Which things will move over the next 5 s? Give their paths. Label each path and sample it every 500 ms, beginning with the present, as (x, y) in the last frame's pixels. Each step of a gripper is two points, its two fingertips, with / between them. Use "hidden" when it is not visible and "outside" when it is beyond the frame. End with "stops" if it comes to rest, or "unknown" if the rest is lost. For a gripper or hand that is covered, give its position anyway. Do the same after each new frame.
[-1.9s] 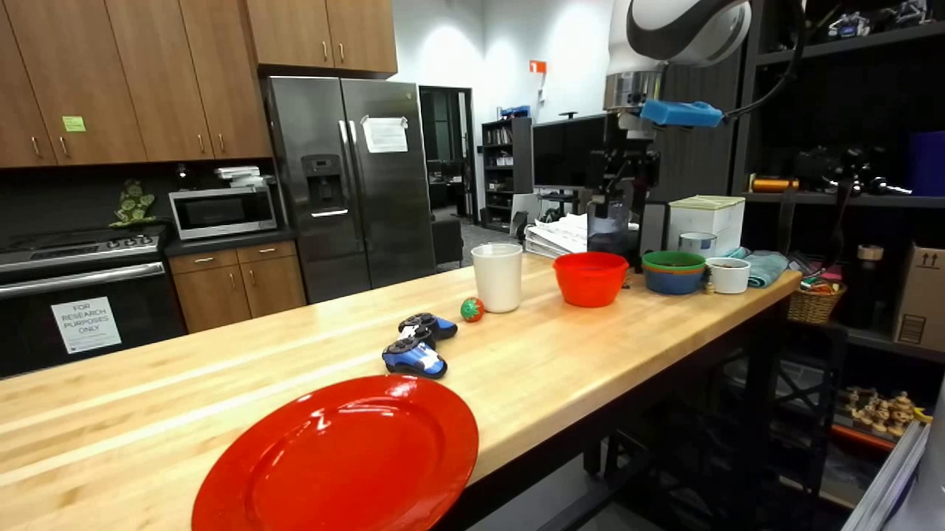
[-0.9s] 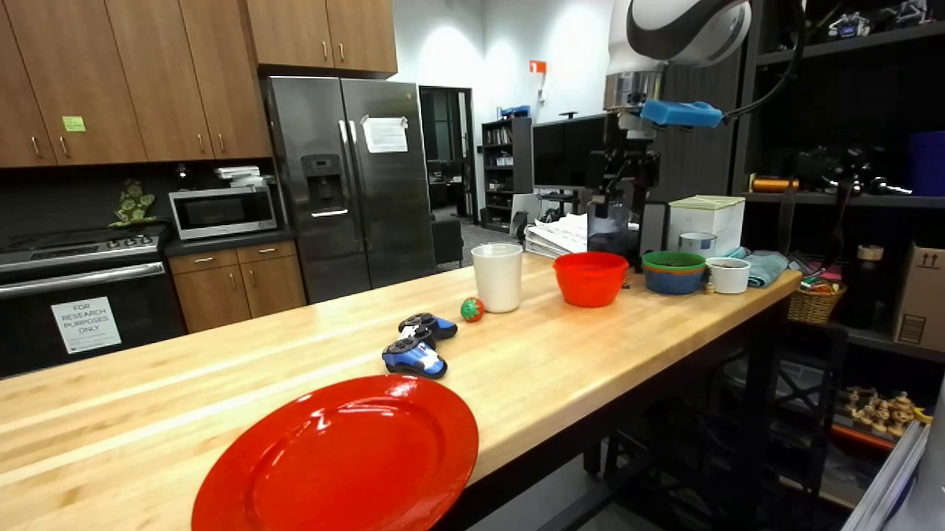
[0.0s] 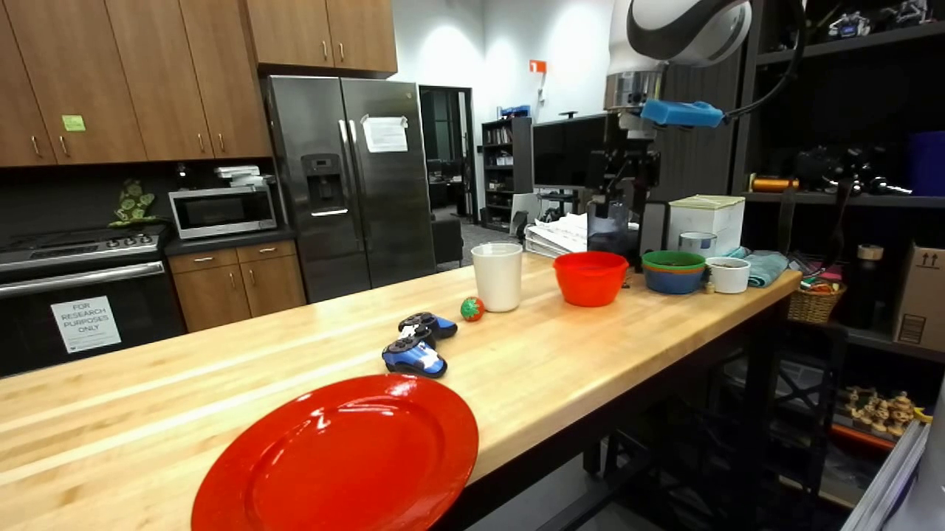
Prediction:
gripper: (636, 214)/(603, 219) (627, 213)/(595, 218) (600, 209)/(572, 214) (557, 218)/(534, 223) (535, 245)/(519, 248) (537, 263)/(525, 268) (522, 280)/(509, 289) (518, 275)/(505, 283) (518, 276)/(506, 285) (521, 291)/(510, 303) (498, 293)/(492, 315)

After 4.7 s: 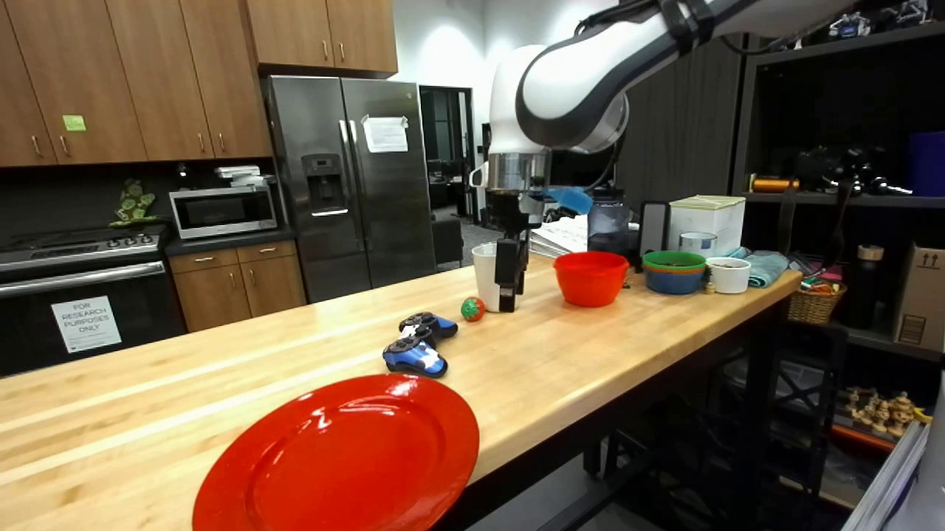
gripper: (517, 295)/(508, 311) (490, 290)/(485, 313) (483, 283)/(480, 308) (477, 280)/(473, 306) (478, 283)/(474, 310) (479, 277)/(476, 305) (486, 269)/(484, 298) (477, 265)/(472, 293) (461, 245)/(454, 272) (462, 250)/(454, 277) (469, 277)/(464, 306)

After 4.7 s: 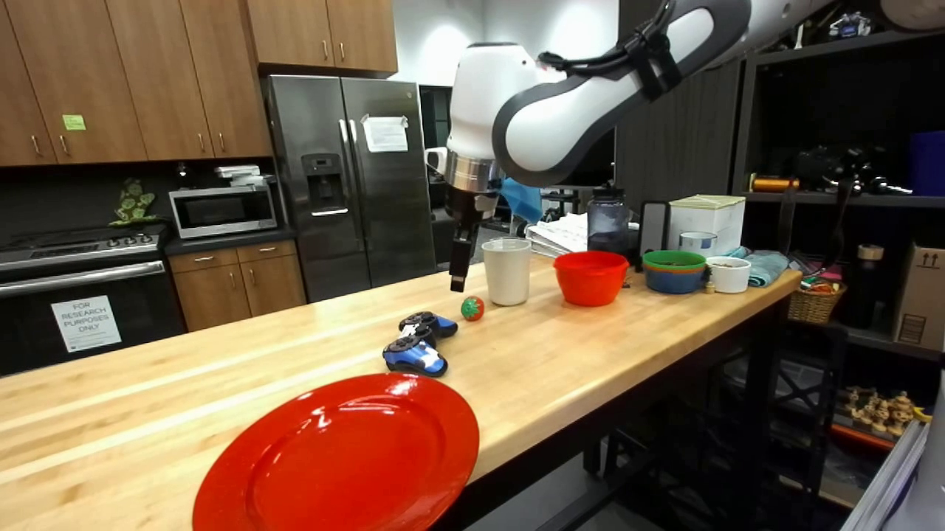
toy strawberry: (472, 308) (472, 306) (471, 305) (470, 305) (470, 305) (470, 305) (468, 306) (460, 308) (452, 310) stops
gripper: (464, 261)/(458, 289) (474, 295)/(472, 325) (475, 294)/(477, 327) (464, 248)/(464, 282) (461, 255)/(461, 289) (462, 271)/(463, 304) (477, 289)/(480, 320) (476, 293)/(478, 323) (471, 300)/(473, 330) (464, 290)/(466, 320) (458, 277)/(459, 308)

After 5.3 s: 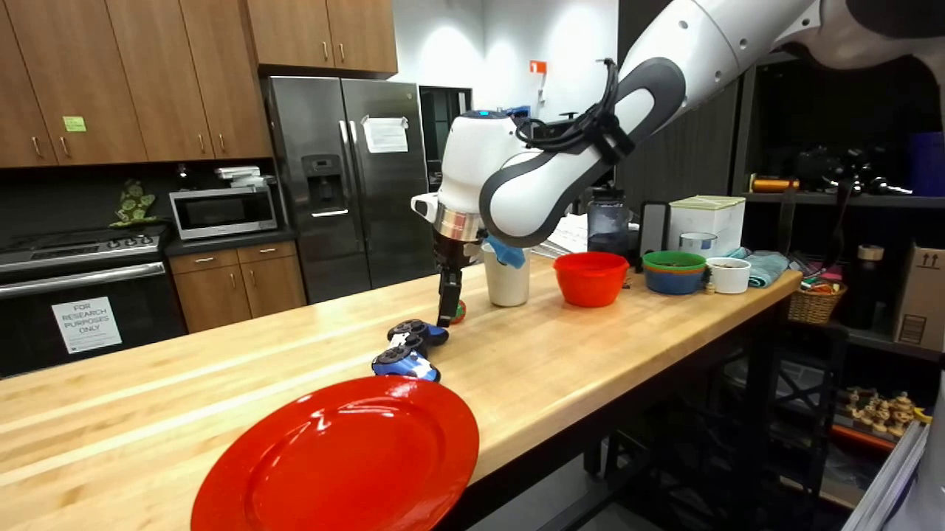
toy strawberry: (455, 311) (454, 312) (453, 313) (452, 316) (449, 309) (450, 277) (468, 239) (479, 213) (476, 209) (473, 205) (440, 232)
gripper: (445, 293)/(444, 323) (444, 297)/(444, 327) (456, 305)/(458, 333) (455, 314)/(456, 330) (454, 314)/(455, 329) (451, 272)/(451, 287) (471, 227)/(471, 242) (493, 202)/(491, 219) (503, 192)/(500, 209) (481, 199)/(477, 215) (443, 228)/(440, 240)

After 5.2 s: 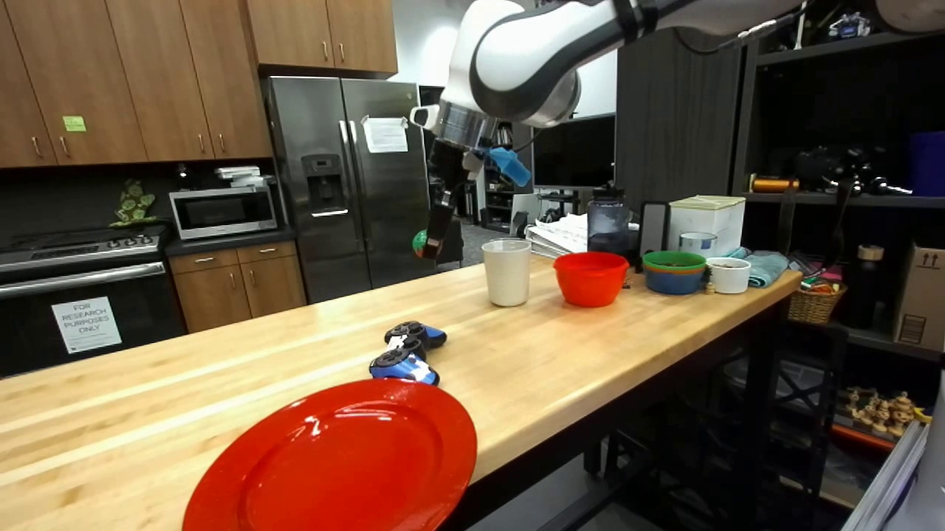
toy strawberry: (427, 243) (421, 270) (414, 296) (408, 312) (397, 327) (403, 346) (411, 366) (417, 389) (376, 459) (281, 495) (265, 501)
gripper: (432, 246)/(430, 256) (420, 277)/(421, 284) (416, 305)/(424, 313) (411, 319)/(424, 327) (396, 335)/(414, 344) (396, 347)/(415, 357) (409, 374)/(429, 385) (417, 394)/(436, 406) (408, 383)/(438, 402) (399, 327)/(421, 354) (431, 264)/(438, 294)

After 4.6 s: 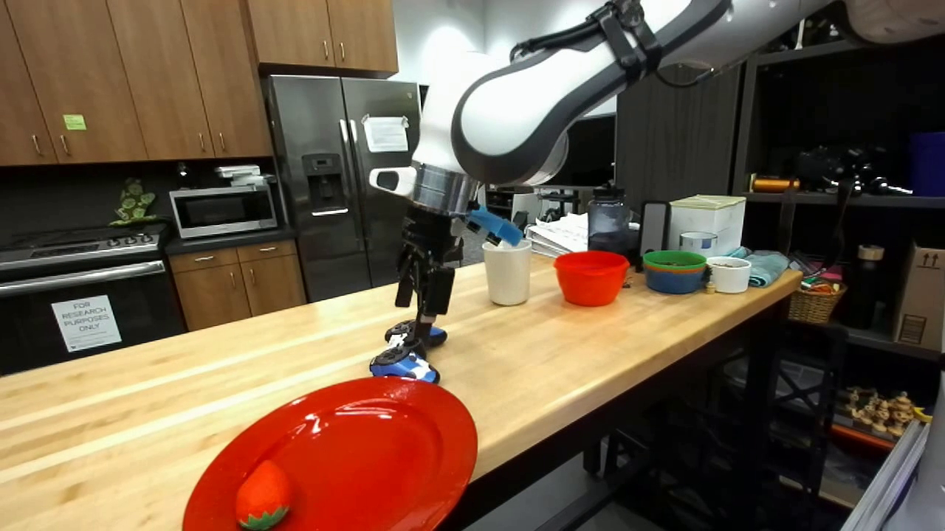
gripper: (402, 311)/(420, 339) (438, 259)/(444, 289) (475, 249)/(477, 277) (506, 245)/(506, 270) (523, 251)/(519, 277) (530, 262)/(525, 287) (530, 262)/(525, 287) (530, 262)/(525, 288) (527, 262)/(522, 288) (513, 267)/(506, 292) (485, 275)/(478, 299)

